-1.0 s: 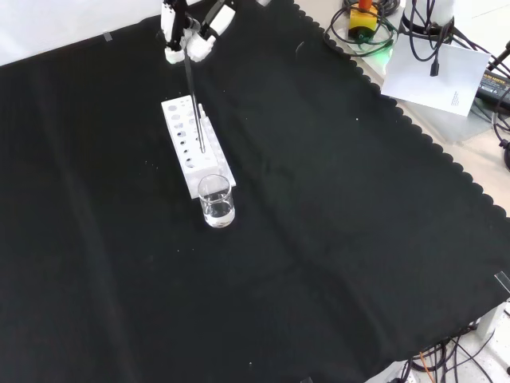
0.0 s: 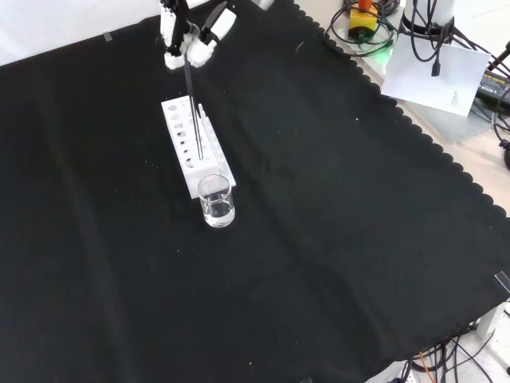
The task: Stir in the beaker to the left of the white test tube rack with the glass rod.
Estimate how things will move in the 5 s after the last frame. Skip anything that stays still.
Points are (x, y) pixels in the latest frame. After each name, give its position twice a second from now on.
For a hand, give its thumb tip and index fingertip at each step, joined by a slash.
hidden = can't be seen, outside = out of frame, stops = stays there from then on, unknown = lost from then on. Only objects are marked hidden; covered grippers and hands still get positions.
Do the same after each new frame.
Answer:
glass rod: (193, 105) (197, 128) (201, 140) (200, 152) (203, 162) (206, 173) (211, 169) (203, 167) (202, 171) (209, 163) (207, 166)
white robot hand: (194, 60)/(179, 55) (197, 85)/(181, 81) (200, 99)/(185, 97) (199, 112)/(184, 111) (202, 126)/(188, 126) (206, 140)/(191, 140) (210, 135)/(196, 135) (202, 132)/(188, 132) (200, 136)/(186, 137) (209, 127)/(194, 128) (207, 131)/(193, 131)

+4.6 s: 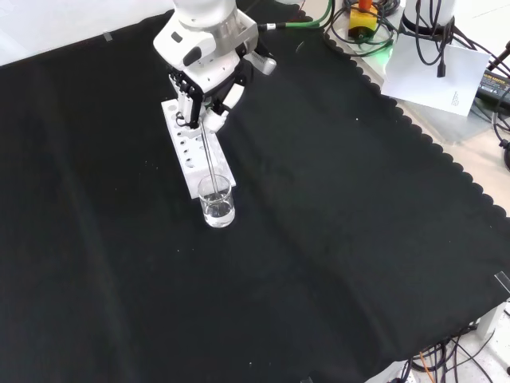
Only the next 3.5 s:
glass rod: (210, 162) (206, 167) (203, 170) (211, 168) (208, 171) (201, 168) (208, 163) (216, 168)
white robot hand: (210, 125)/(196, 126) (206, 132)/(192, 133) (202, 135)/(188, 136) (211, 133)/(197, 134) (209, 137)/(194, 138) (201, 133)/(187, 133) (208, 127)/(193, 127) (217, 134)/(202, 134)

